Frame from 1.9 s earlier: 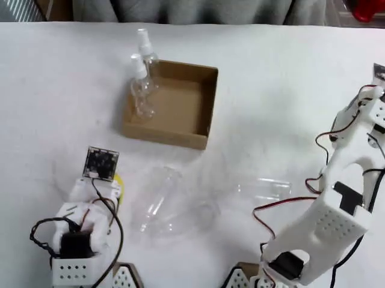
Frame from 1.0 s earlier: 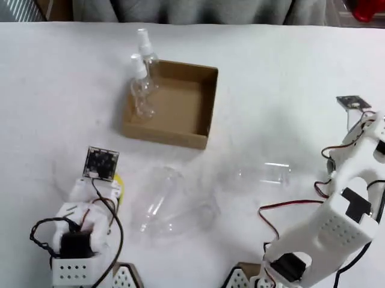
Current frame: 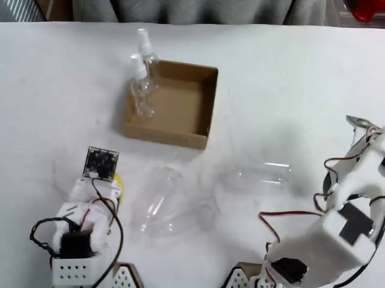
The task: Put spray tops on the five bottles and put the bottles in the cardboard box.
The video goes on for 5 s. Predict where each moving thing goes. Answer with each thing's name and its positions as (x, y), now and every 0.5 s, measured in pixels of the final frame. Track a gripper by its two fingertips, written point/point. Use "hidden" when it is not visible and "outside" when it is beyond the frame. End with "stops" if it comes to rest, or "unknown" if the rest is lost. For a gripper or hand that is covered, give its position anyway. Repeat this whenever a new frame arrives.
clear plastic bottle: (156, 197) (156, 197) (156, 197) (156, 197) (156, 197) (156, 197) (155, 194) (150, 188) (137, 176) (124, 157) (120, 151)
left gripper: (117, 175)/(109, 173) (117, 175)/(109, 173) (117, 175)/(109, 173) (116, 171)/(108, 169) (136, 182)/(129, 178) (159, 206)/(153, 200) (161, 217)/(155, 211) (147, 209)/(141, 204) (124, 195)/(117, 191) (107, 178)/(98, 177) (107, 170)/(96, 171)
right gripper: (326, 191)/(334, 196) (289, 197)/(298, 199) (284, 190)/(294, 191) stops

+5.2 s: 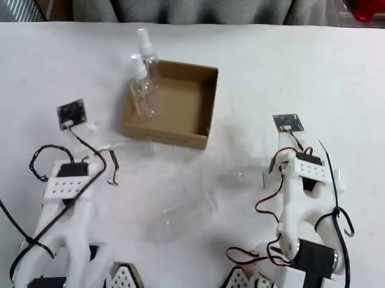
clear plastic bottle: (119, 150) (119, 150) (119, 150) (119, 150) (119, 150) (119, 150) (119, 150) (119, 150) (117, 150) (113, 149) (112, 145)
left gripper: (108, 168)/(96, 169) (132, 153)/(96, 168) (138, 151)/(99, 169) (138, 153)/(99, 171) (138, 148)/(101, 171) (143, 148)/(103, 177) (142, 150)/(103, 178) (143, 148)/(103, 176) (136, 142)/(99, 173) (121, 142)/(83, 176) (115, 139)/(78, 175)

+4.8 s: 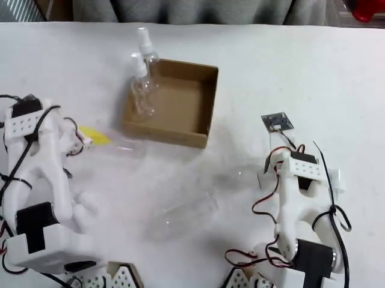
clear plastic bottle: (112, 146) (112, 143) (110, 150) (109, 163) (109, 176) (111, 183) (118, 182) (121, 182) (128, 181) (130, 182) (127, 183)
left gripper: (112, 142)/(72, 177) (120, 134)/(87, 171) (125, 133)/(95, 170) (127, 144)/(96, 173) (127, 160)/(98, 175) (130, 171)/(99, 175) (138, 174)/(100, 172) (141, 179)/(103, 176) (153, 176)/(113, 176) stops

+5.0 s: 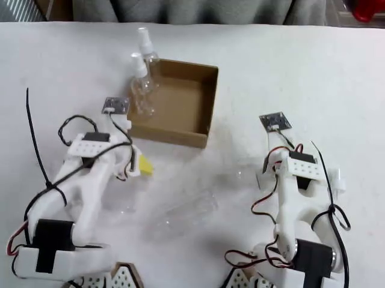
clear plastic bottle: (127, 183) (127, 183) (125, 179) (122, 163) (121, 142) (119, 139) (118, 141) stops
left gripper: (152, 175)/(114, 176) (147, 175)/(118, 175) (143, 170)/(116, 170) (138, 152)/(112, 151) (136, 123)/(108, 123) (135, 120)/(106, 120) (134, 124)/(104, 124) (134, 127)/(103, 127) (134, 128)/(104, 128) stops
right gripper: (281, 188)/(291, 187) (281, 188)/(291, 187) (281, 188)/(291, 187) (281, 188)/(291, 187) (281, 188)/(291, 187) (290, 183)/(300, 182) (301, 177)/(313, 177) (312, 175)/(326, 177) (324, 179)/(342, 186) (332, 182)/(353, 192) (328, 181)/(350, 189)

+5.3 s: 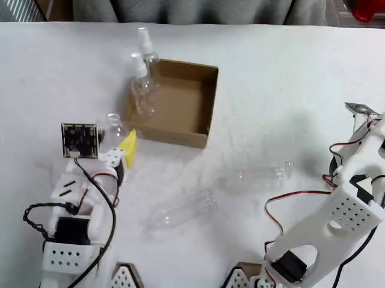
clear plastic bottle: (117, 143) (117, 143) (118, 144) (118, 144) (117, 142) (116, 138) (115, 134) (114, 128) stops
white spray top: hidden hidden hidden hidden (125, 71) (127, 58) (127, 46) (127, 45) (127, 50) (123, 55) (121, 56)
left gripper: (135, 129)/(104, 130) (135, 129)/(104, 130) (135, 130)/(104, 130) (135, 131)/(105, 131) (135, 128)/(104, 128) (135, 123)/(104, 122) (134, 120)/(103, 118) (132, 116)/(101, 111) stops
right gripper: (327, 181)/(348, 188) (324, 182)/(341, 191) (283, 133)/(302, 133) (243, 83)/(263, 75) (149, 71)/(166, 55) (110, 58)/(133, 44) (109, 48)/(137, 36) (109, 46)/(138, 35) (110, 51)/(137, 39) (107, 53)/(131, 42) (105, 54)/(128, 45)

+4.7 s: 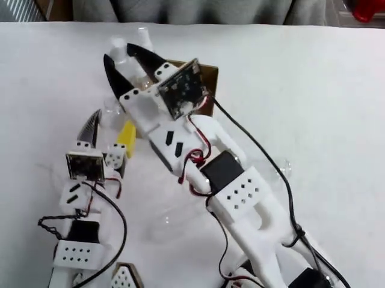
white spray top: (121, 57) (122, 55) (108, 76) (107, 85) (106, 91) (106, 93) (106, 94) stops
right gripper: (105, 54)/(128, 43) (105, 53)/(129, 46) (94, 74)/(115, 65) (94, 83)/(113, 73) (94, 88)/(112, 78) (100, 78)/(114, 71) (105, 69)/(116, 64) (107, 64)/(116, 60) (106, 63)/(115, 60) (101, 58)/(110, 54) (99, 74)/(108, 70)

